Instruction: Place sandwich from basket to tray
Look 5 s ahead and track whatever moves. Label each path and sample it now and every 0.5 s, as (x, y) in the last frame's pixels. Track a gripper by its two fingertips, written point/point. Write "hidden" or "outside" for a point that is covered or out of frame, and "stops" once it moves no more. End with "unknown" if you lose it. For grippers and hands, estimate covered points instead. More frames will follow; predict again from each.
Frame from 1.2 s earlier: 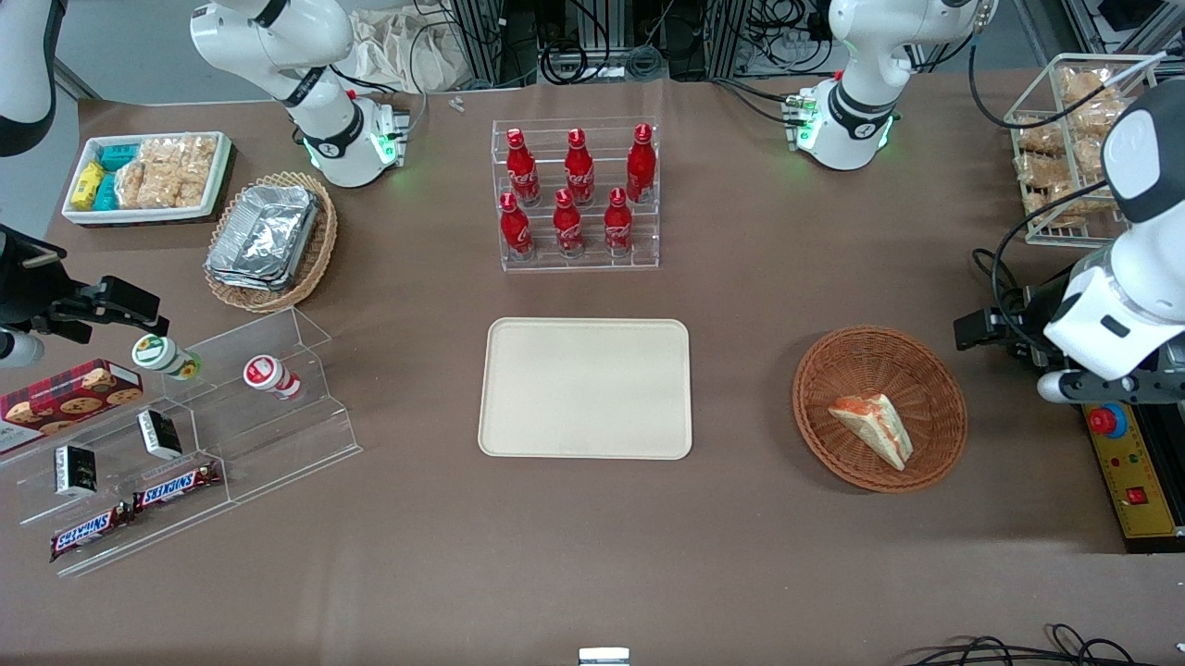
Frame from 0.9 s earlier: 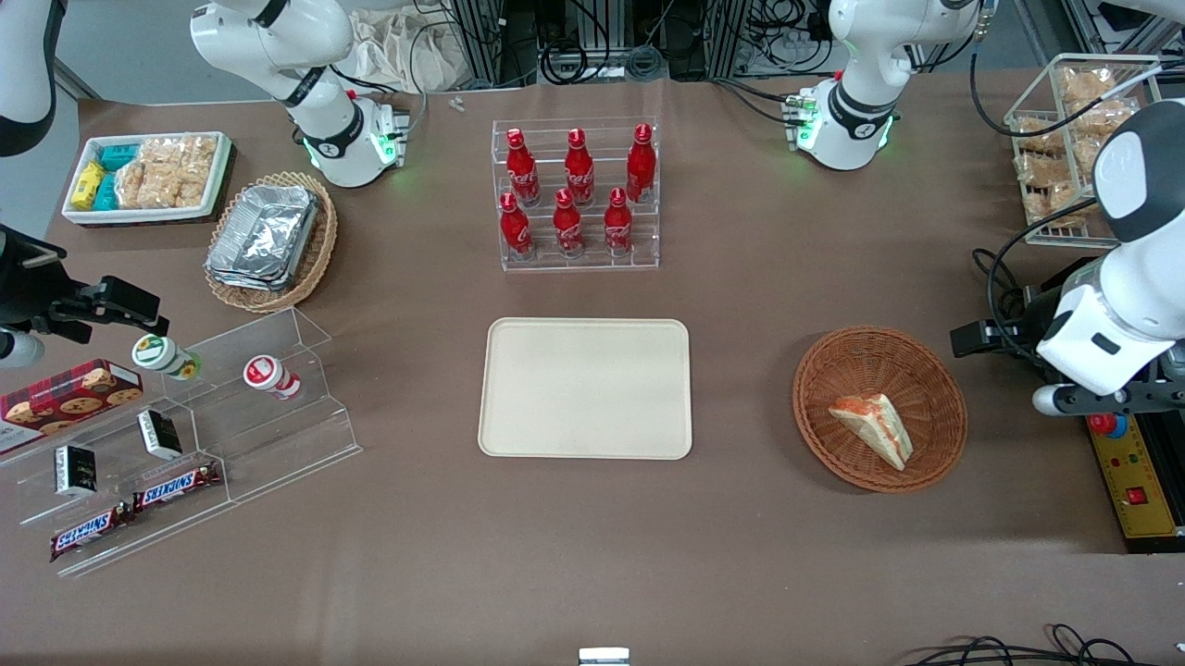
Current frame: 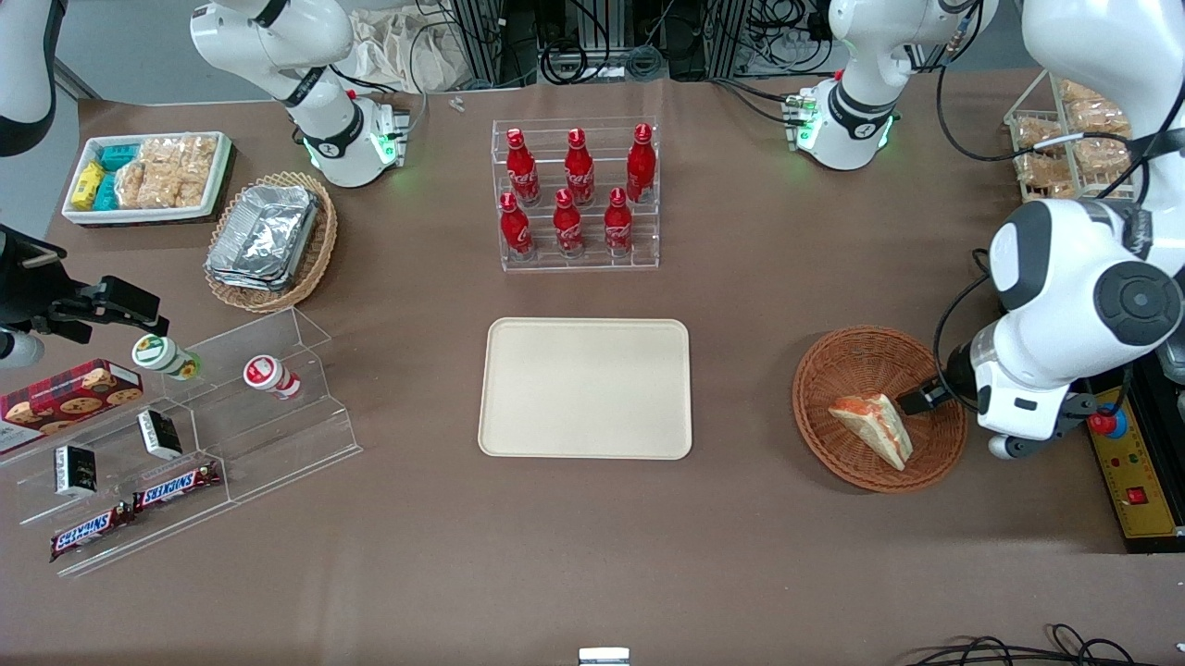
triangular sandwich: (874, 427) (874, 427) (874, 427) (874, 427) (874, 430) (879, 435) (900, 414) (844, 401) (763, 393) (683, 385) hidden
gripper: (911, 410)/(958, 379) (894, 429)/(930, 391) (880, 442)/(913, 403) (869, 442)/(901, 404) (865, 439)/(887, 412) (874, 440)/(885, 427) (911, 420)/(919, 411) (845, 383)/(856, 377) (727, 383)/(738, 379) (673, 390)/(683, 386) (654, 384)/(665, 382)

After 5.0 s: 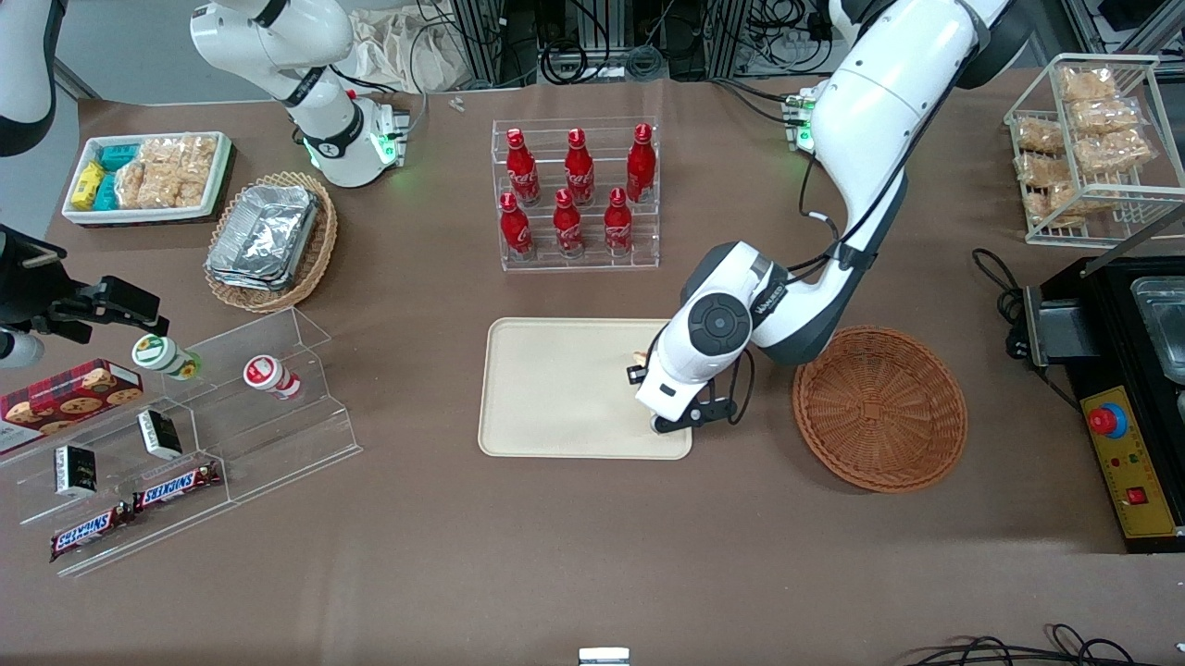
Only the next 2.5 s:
gripper: (655, 384)/(665, 382) (659, 377)/(668, 375) (648, 377)/(678, 371) (680, 367)/(732, 352) (785, 370)/(842, 345) (864, 324)/(927, 307)

